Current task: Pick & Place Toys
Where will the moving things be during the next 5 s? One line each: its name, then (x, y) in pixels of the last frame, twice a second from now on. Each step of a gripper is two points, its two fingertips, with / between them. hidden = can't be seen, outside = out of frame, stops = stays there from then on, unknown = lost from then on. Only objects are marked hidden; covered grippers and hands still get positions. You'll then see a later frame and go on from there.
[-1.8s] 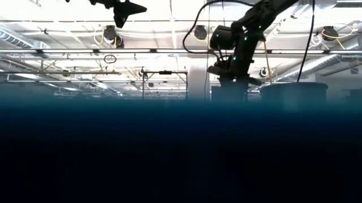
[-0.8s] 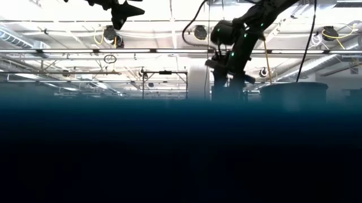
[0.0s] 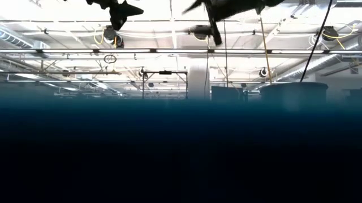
robot's left gripper: (144, 11)/outside (133, 6)/outside outside outside outside (136, 1)/outside (135, 6)/outside stops
robot's right gripper: (183, 19)/(188, 34) outside outside/(189, 31) (173, 58)/(183, 74) (172, 67)/(178, 81) (183, 86)/(191, 94) (183, 113)/(192, 117) (184, 124)/(194, 124) (185, 124)/(194, 123) (189, 126)/(197, 125) (182, 119)/(191, 125)

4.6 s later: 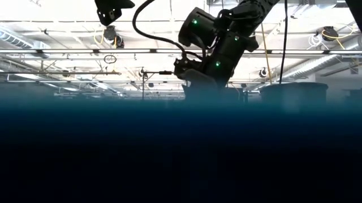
flat white box: hidden hidden hidden hidden hidden hidden hidden (178, 38) (184, 40) stops
robot's left gripper: (135, 5)/outside (135, 6)/outside (135, 6)/outside (135, 5)/outside (136, 5)/outside (137, 8)/outside (140, 14)/outside (149, 30)/(154, 16) (175, 28)/(179, 12) (171, 40)/(176, 25) (177, 42)/(183, 27)
robot's right gripper: (188, 126)/(196, 127) (182, 119)/(190, 125) (183, 110)/(187, 115) (183, 117)/(185, 120) (192, 130)/(194, 132) (194, 135)/(197, 134) (187, 116)/(192, 119) (180, 48)/(188, 58) (186, 41)/(194, 50) (190, 46)/(198, 55) (186, 41)/(194, 50)

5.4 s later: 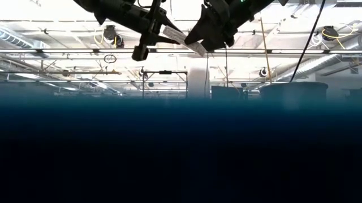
flat white box: (185, 41) (173, 34) (143, 46) (129, 65) (115, 85) hidden hidden hidden hidden hidden hidden
robot's left gripper: (181, 41)/(184, 32) (176, 31)/(178, 24) (138, 46)/(140, 42) (115, 71)/(117, 69) (116, 77)/(117, 76) (111, 89)/(113, 87) (111, 97)/(112, 95) (105, 100)/(108, 96) (133, 73)/(139, 65) (152, 13)/(154, 2) outside
robot's right gripper: (187, 42)/(195, 51) (189, 25)/(199, 40) outside/(210, 21) (196, 11)/(207, 31) (194, 21)/(206, 40) (204, 37)/(213, 52) (206, 41)/(214, 55) stops

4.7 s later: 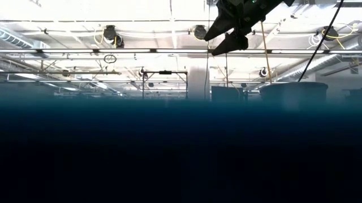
robot's right gripper: (206, 40)/(213, 54) (206, 40)/(213, 54) (206, 40)/(213, 54) (206, 40)/(213, 54) (206, 40)/(213, 54) (206, 40)/(213, 54) (206, 40)/(213, 54) (190, 11)/(197, 30) outside/(191, 6) outside (189, 3)/(194, 34)

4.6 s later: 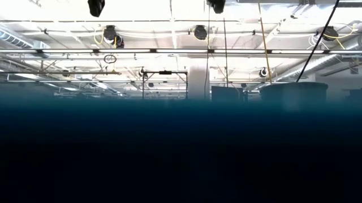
robot's right gripper: outside (191, 22)/(194, 49) (213, 89)/(202, 96) (236, 112)/(215, 112) (224, 131)/(209, 125) (224, 140)/(214, 135) (212, 113)/(209, 113) (198, 8)/(200, 14) (210, 27)/(214, 29) (221, 73)/(225, 75) (234, 97)/(238, 97)

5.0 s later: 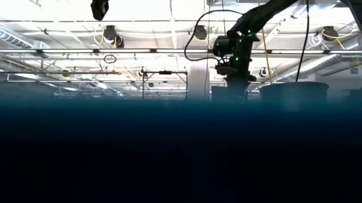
robot's right gripper: (234, 97)/(238, 97) (236, 104)/(239, 104) (235, 103)/(241, 104) (224, 80)/(232, 83) (196, 6)/(200, 19) outside outside/(197, 17) (213, 57)/(226, 78) (229, 125)/(249, 132) (220, 123)/(242, 131) (233, 146)/(253, 148)

